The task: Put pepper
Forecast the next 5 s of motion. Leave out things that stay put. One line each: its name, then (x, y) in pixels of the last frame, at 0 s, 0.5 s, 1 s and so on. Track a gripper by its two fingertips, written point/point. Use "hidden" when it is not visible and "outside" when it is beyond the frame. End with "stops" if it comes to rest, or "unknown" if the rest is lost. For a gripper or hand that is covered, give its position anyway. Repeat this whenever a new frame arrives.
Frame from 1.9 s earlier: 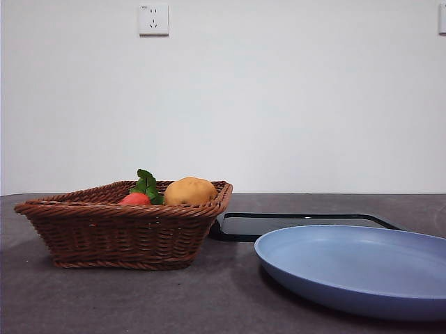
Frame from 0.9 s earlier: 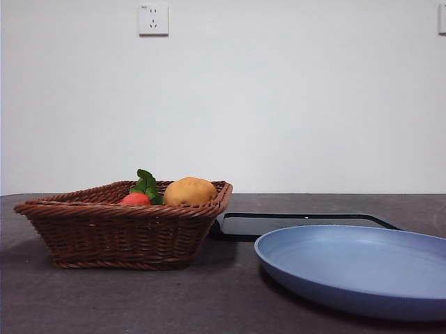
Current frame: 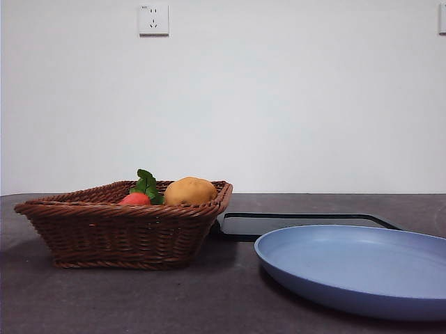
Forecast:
blue plate: (371, 270) (371, 270) (371, 270) (371, 270) (369, 271) (365, 209) (362, 129) (361, 105) (360, 105) (360, 104) (356, 118)
green pepper: hidden hidden hidden hidden hidden hidden hidden hidden hidden (152, 207) (170, 126)
tan potato: (190, 193) (190, 193) (190, 193) (190, 193) (190, 193) (190, 193) (190, 193) (190, 193) (190, 193) (181, 194) (175, 194)
left gripper: outside outside outside outside outside outside (75, 141)/(118, 123) (110, 171)/(154, 164) (118, 209)/(162, 205) (132, 217)/(160, 216) (147, 125)/(175, 132)
right gripper: outside (444, 111)/(445, 111) (425, 186)/(445, 186) (424, 244)/(445, 246) (434, 261)/(445, 265) (437, 192)/(445, 196) (440, 108)/(445, 113) (442, 86)/(445, 92) (440, 84)/(445, 90) (439, 83)/(445, 90) (434, 97)/(444, 103)

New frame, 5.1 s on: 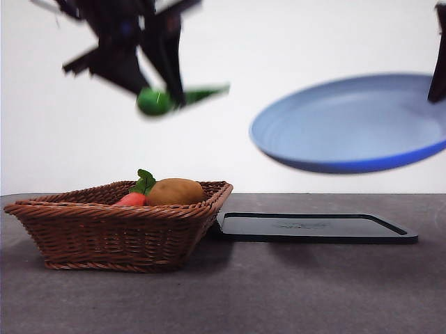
blue plate: (355, 123) (305, 121) (308, 127) (311, 127) (317, 157) (320, 191) (318, 210) (318, 215) stops
green pepper: (176, 99) (255, 76) (277, 107) (256, 110) (273, 144) (299, 184) (303, 204) (303, 208) stops
left gripper: (150, 96)/(180, 106) (231, 86)/(262, 84) (252, 120)/(280, 117) (255, 106)/(283, 94) outside outside outside outside outside outside outside
right gripper: (432, 102)/(444, 107) (378, 115)/(387, 121) (387, 116)/(395, 123) (391, 118)/(400, 125) (392, 150)/(399, 159) (380, 188)/(386, 196) (374, 207)/(380, 215) (394, 183)/(412, 190) outside outside outside

